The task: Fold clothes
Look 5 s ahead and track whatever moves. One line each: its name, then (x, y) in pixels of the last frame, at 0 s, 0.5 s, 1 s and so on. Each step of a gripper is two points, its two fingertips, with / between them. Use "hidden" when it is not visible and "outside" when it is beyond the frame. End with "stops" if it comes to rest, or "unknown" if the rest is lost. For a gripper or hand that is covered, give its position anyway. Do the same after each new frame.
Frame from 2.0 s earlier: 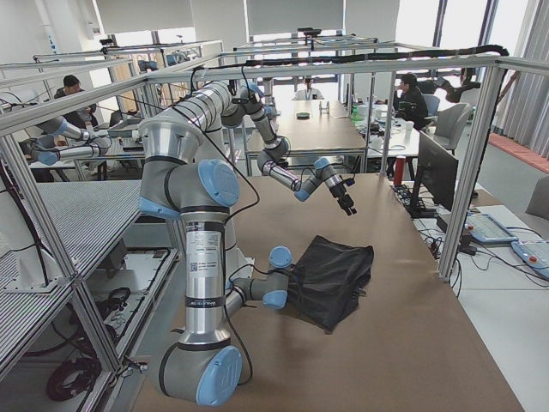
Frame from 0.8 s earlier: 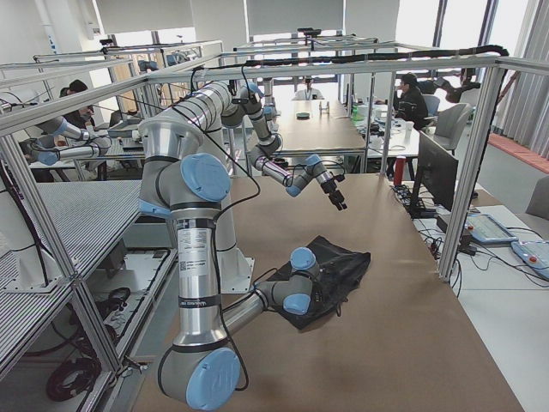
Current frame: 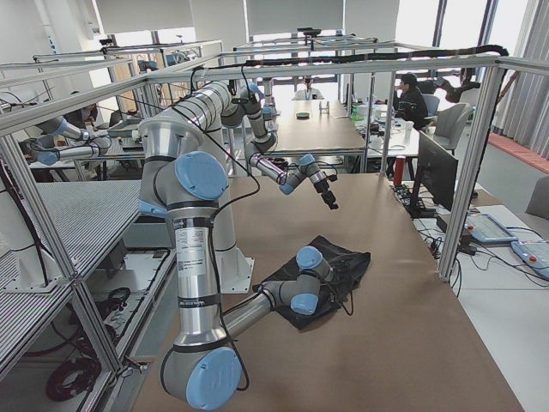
black garment: (316, 280) (316, 280) (316, 280) (316, 280) (316, 280) (316, 280) (317, 279) (321, 276) (326, 274) (334, 274) (345, 275)
right gripper: (332, 209)/(338, 208) (330, 213)/(334, 212) (323, 222)/(327, 221) (317, 231)/(320, 229) (318, 234)/(321, 232) (319, 236)/(322, 235) (323, 237)/(326, 236) (332, 234)/(335, 233) (341, 232)/(344, 231) (359, 235)/(362, 234) (380, 241)/(383, 239)

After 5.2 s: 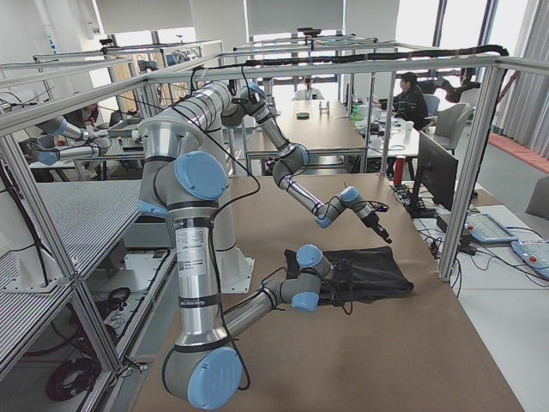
left gripper: (341, 305)/(335, 304) (357, 290)/(351, 290) (373, 275)/(368, 276) (387, 271)/(383, 273) (401, 274)/(398, 275) (395, 278)/(391, 280) (392, 283)/(388, 285) (397, 289)/(393, 291) (402, 295)/(398, 296) (399, 298)/(396, 300) (393, 301)/(390, 303)
right gripper: (389, 244)/(392, 241) (386, 233)/(389, 230) (384, 222)/(387, 219) (382, 216)/(385, 214) (381, 213)/(383, 211) (381, 213)/(383, 212) (381, 214)/(384, 212) (382, 214)/(385, 212) stops

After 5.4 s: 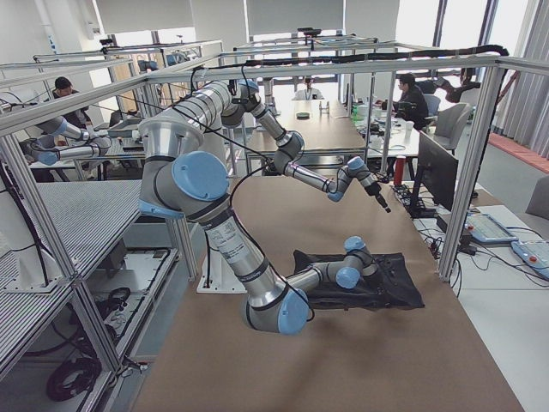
left gripper: (389, 304)/(385, 306) (385, 308)/(382, 310) (381, 313)/(378, 314) (374, 308)/(371, 310) (366, 298)/(362, 300) (363, 299)/(359, 301) (360, 301)/(356, 303) (357, 303)/(354, 305) (346, 296)/(341, 297) (334, 288)/(328, 288) (322, 292)/(316, 290)

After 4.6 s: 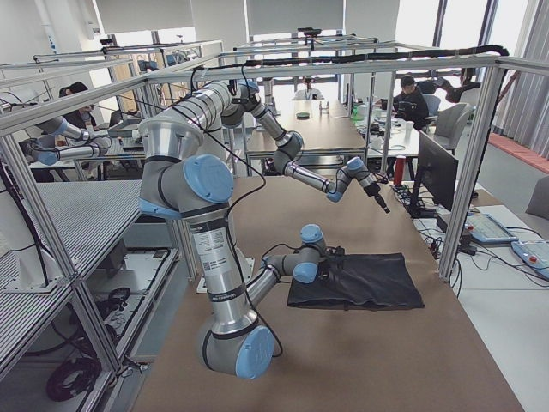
black garment: (353, 281) (353, 281) (353, 281) (355, 280) (358, 279) (361, 279) stops
left gripper: (331, 287)/(325, 286) (319, 293)/(313, 291) (307, 300)/(301, 297) (302, 301)/(296, 298) (305, 294)/(302, 293) (308, 289)/(306, 288) (311, 285)/(308, 284) stops
right gripper: (387, 214)/(389, 211) (386, 214)/(389, 211) (386, 214)/(388, 212) (385, 214)/(388, 212) (385, 214)/(387, 212) (375, 214)/(379, 212) (358, 215)/(364, 213) (332, 226)/(340, 224) (316, 237)/(323, 235) (308, 245)/(313, 243) (303, 247)/(307, 246)

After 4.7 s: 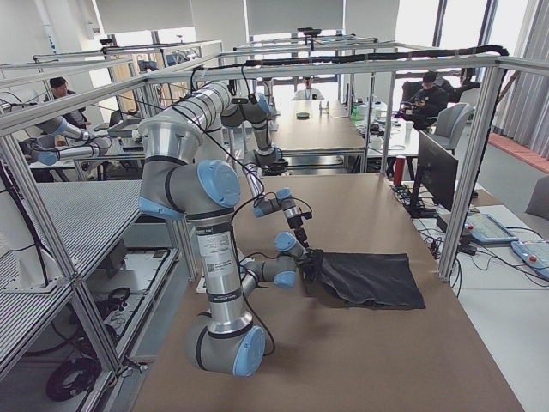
black garment: (365, 279) (363, 278) (362, 278) (360, 277) (345, 281) (344, 285) (343, 288) (342, 292) (348, 292) (353, 293) (354, 294)
left gripper: (311, 283)/(309, 282) (310, 282)/(307, 281) (308, 280)/(305, 279) (306, 278)/(304, 277) (295, 276)/(293, 276) (303, 280)/(300, 279) (311, 284)/(309, 283) (319, 287)/(317, 286) (331, 292)/(328, 291) (340, 295)/(337, 294) (342, 294)/(336, 294)
right gripper: (305, 249)/(309, 247) (302, 246)/(306, 244) (299, 243)/(303, 242) (296, 240)/(300, 239) (293, 234)/(296, 234) (301, 235)/(304, 234) (309, 235)/(313, 235) (317, 236)/(321, 235) (326, 239)/(329, 238) (334, 241)/(338, 239) (341, 241)/(347, 238)

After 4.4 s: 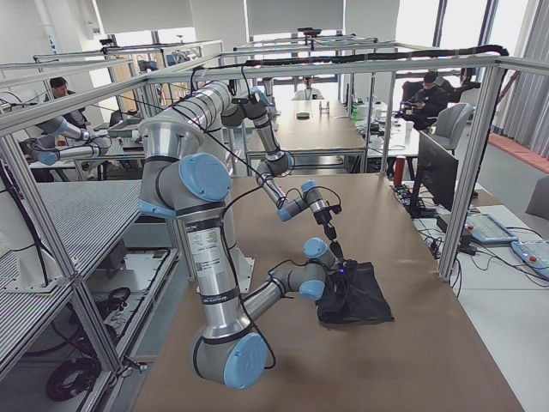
black garment: (353, 293) (354, 293) (355, 294) (355, 294) (355, 294) (361, 296) (372, 300) (382, 304) stops
left gripper: (340, 295)/(337, 294) (342, 295)/(336, 294) (344, 294)/(335, 293) (343, 294)/(334, 293) (338, 294)/(331, 295) (350, 298)/(346, 299) (380, 305)/(376, 307) (409, 313)/(406, 314) (426, 319)/(422, 322) (449, 345)/(444, 350) (470, 377)/(464, 386)
right gripper: (332, 241)/(335, 239) (340, 241)/(345, 238) (347, 241)/(354, 238) (353, 238)/(361, 235) (357, 232)/(365, 229) (360, 229)/(367, 226) (361, 228)/(368, 226) (362, 228)/(370, 226) (368, 223)/(374, 221) (375, 209)/(380, 207) (377, 189)/(381, 187)

